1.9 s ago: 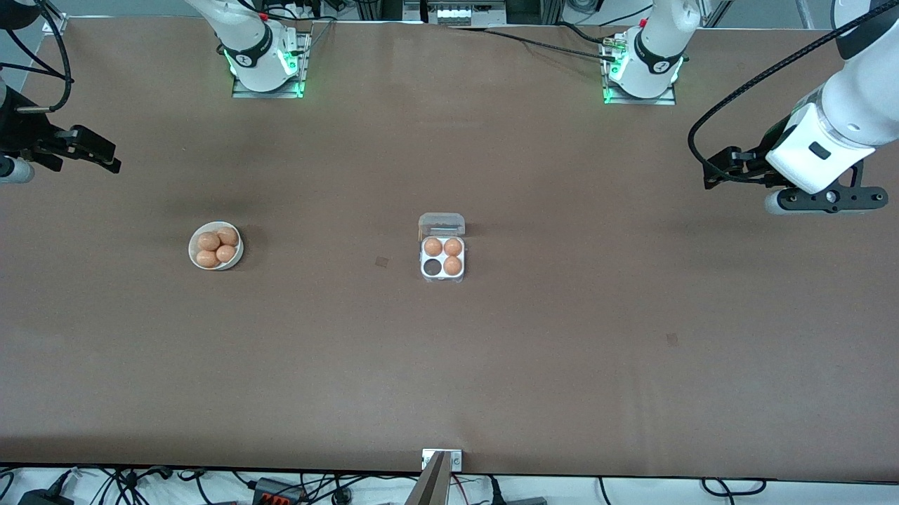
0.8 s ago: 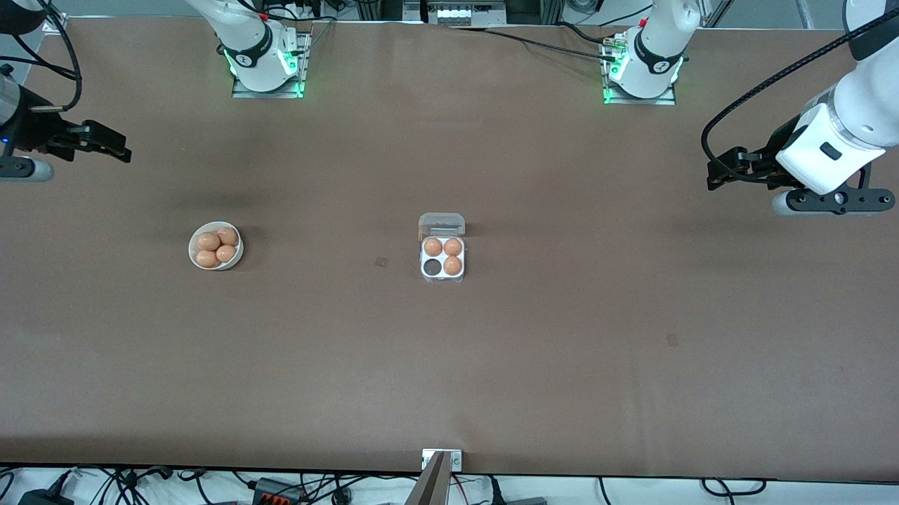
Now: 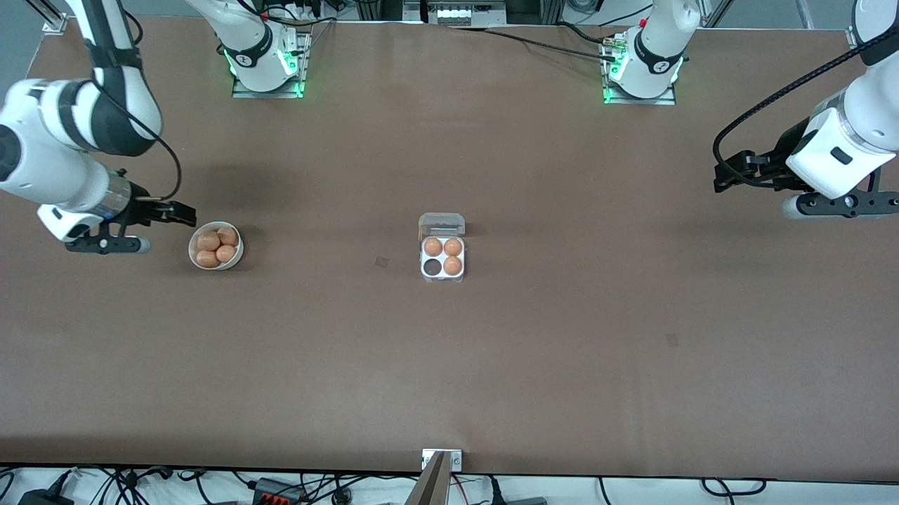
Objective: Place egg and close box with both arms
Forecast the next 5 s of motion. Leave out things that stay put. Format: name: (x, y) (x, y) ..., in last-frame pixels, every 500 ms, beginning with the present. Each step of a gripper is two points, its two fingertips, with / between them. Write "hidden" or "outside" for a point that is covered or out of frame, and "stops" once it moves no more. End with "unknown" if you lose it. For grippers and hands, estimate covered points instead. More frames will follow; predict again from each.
brown egg: (208, 241) (208, 241) (208, 241) (208, 241) (208, 242) (204, 244) (219, 242) (318, 245) (408, 249) (418, 255) (428, 262)
robot's right gripper: (149, 221)/(191, 222) (176, 236)/(214, 236) (187, 240)/(224, 240) (194, 243)/(225, 242) (201, 244)/(220, 243) (197, 245)/(216, 244) (195, 241)/(217, 240) (315, 234)/(336, 238) (401, 247)/(420, 255) (413, 258)/(431, 265) (422, 254)/(440, 261)

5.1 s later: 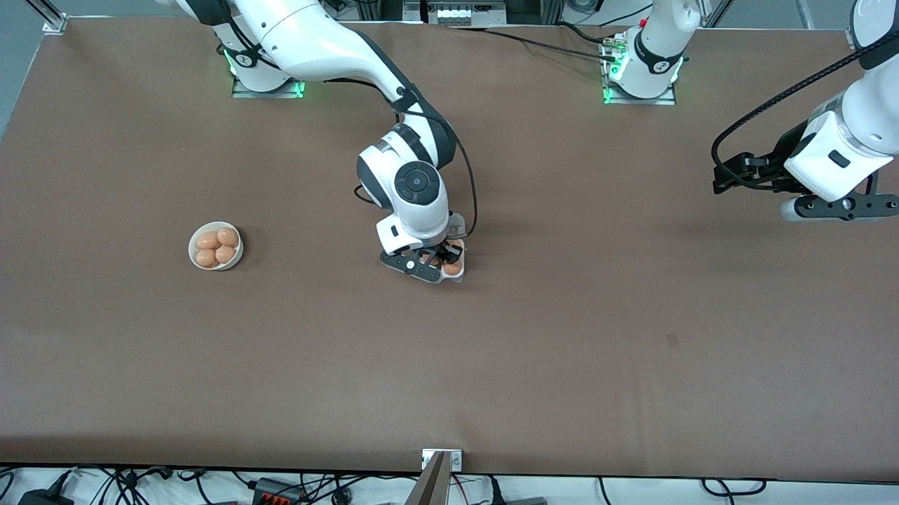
robot's left gripper: (718, 188)/(776, 187) (718, 188)/(776, 187) (718, 188)/(776, 187) (718, 188)/(776, 187) (716, 190)/(773, 189) (691, 186)/(729, 188) (624, 188)/(653, 192) (518, 202)/(546, 205) (473, 183)/(485, 183) (448, 171)/(449, 171) (434, 173)/(434, 173)
robot's right gripper: (422, 254)/(440, 261) (419, 251)/(448, 261) (415, 251)/(451, 264) (372, 247)/(410, 262) (281, 221)/(328, 233) (159, 199)/(210, 200) (75, 182)/(126, 182) (61, 171)/(115, 172) (68, 161)/(120, 161) stops

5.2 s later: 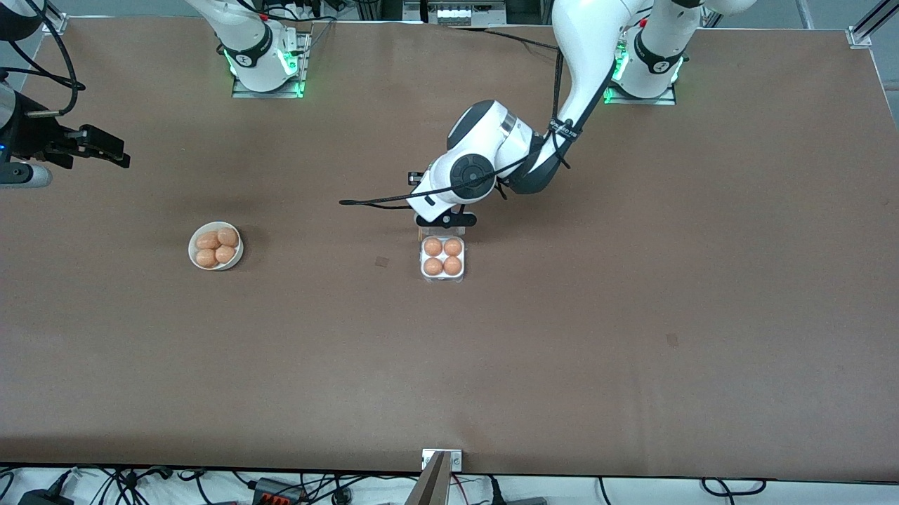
robot's left gripper: (434, 178)/(434, 178) (435, 184)/(435, 184) (441, 193)/(442, 193) (443, 207)/(443, 207) (443, 227)/(443, 227) (445, 246)/(445, 246) (446, 252)/(446, 252) (444, 256)/(445, 256) (446, 260)/(447, 260) (464, 271)/(473, 270) (506, 276)/(536, 276)

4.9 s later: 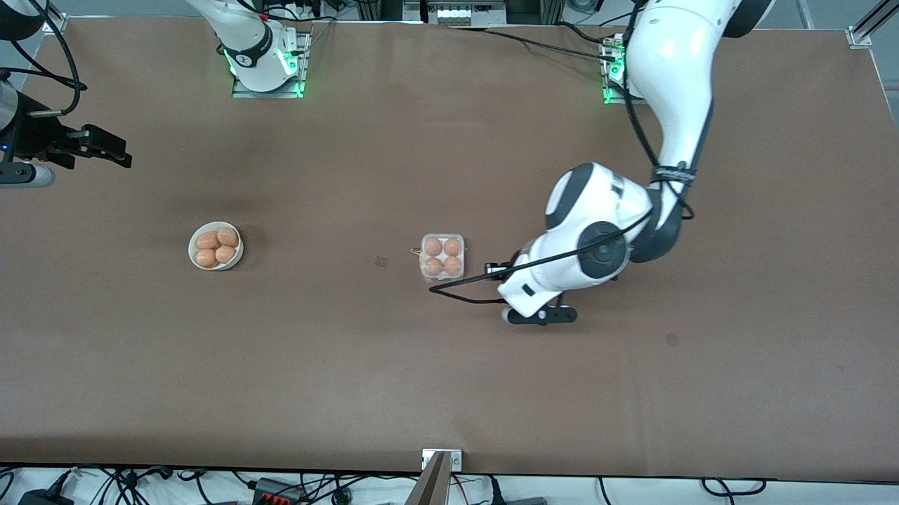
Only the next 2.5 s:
robot's left gripper: (492, 274)/(516, 274) (590, 278)/(637, 276) (685, 251)/(739, 242) (723, 210)/(780, 204) (718, 182)/(771, 176) (716, 177)/(772, 175)

